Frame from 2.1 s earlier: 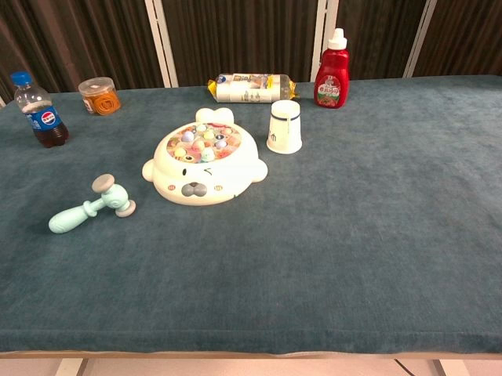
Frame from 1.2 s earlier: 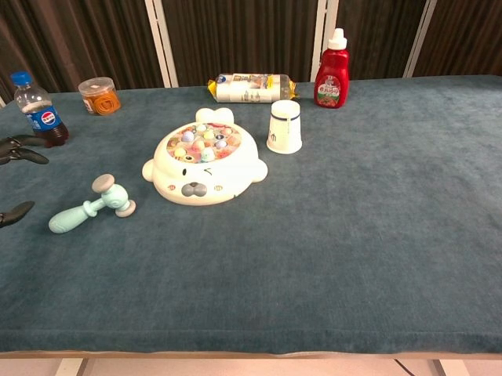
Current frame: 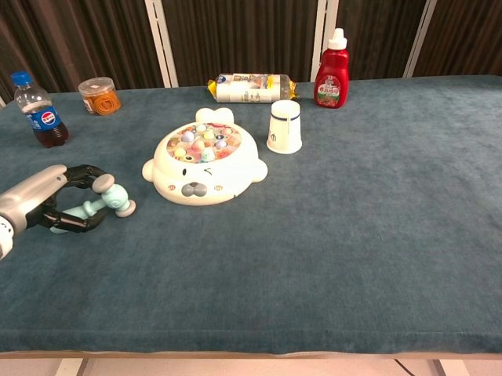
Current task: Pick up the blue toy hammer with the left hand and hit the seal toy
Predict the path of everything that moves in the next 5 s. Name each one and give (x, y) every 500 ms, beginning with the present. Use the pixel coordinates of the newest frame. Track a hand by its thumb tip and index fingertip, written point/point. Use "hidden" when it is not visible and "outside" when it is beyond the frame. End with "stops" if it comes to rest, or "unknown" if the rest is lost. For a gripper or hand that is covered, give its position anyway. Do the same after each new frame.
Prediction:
light blue toy hammer: (95, 205) (95, 205) (95, 205) (95, 205) (94, 204) (89, 203) (80, 194) (58, 156) (58, 131) (104, 102) (172, 103)
left robot hand: (105, 212)/(104, 186) (109, 215)/(103, 195) (108, 209)/(100, 196) (103, 209)/(96, 199) (99, 209)/(93, 199) (93, 208)/(87, 199) (84, 200)/(78, 190) (62, 162)/(58, 151) (65, 137)/(60, 125) (109, 108)/(103, 96) (176, 110)/(170, 99)

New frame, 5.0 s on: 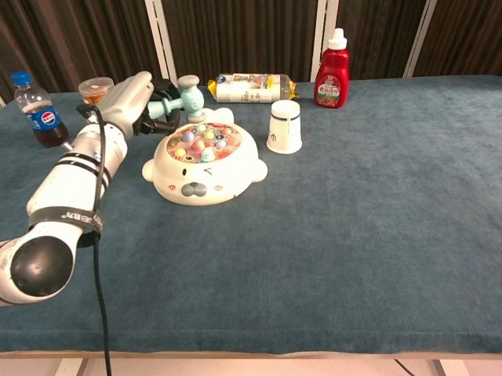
light blue toy hammer: (172, 103) (186, 116) (184, 125) (174, 114) (165, 106) (165, 118) (164, 111) (127, 126) (101, 160) (102, 176) (104, 180)
left robot hand: (176, 110)/(170, 99) (189, 121)/(184, 110) (187, 131)/(181, 120) (178, 120)/(172, 109) (169, 112)/(164, 101) (168, 125)/(162, 114) (167, 117)/(162, 106) (132, 132)/(126, 121) (107, 166)/(101, 155) (106, 181)/(101, 171) (109, 185)/(103, 174)

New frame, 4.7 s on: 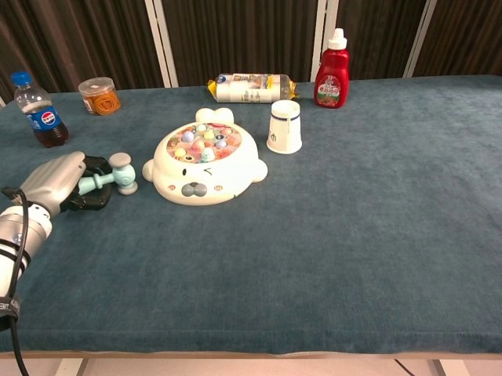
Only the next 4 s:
left robot hand: (107, 184)/(102, 174) (110, 186)/(104, 174) (112, 186)/(107, 175) (116, 184)/(112, 172) (119, 182)/(117, 168) (118, 179)/(121, 164) (114, 171)/(122, 153) (69, 158)/(81, 123) (10, 151)/(24, 94)

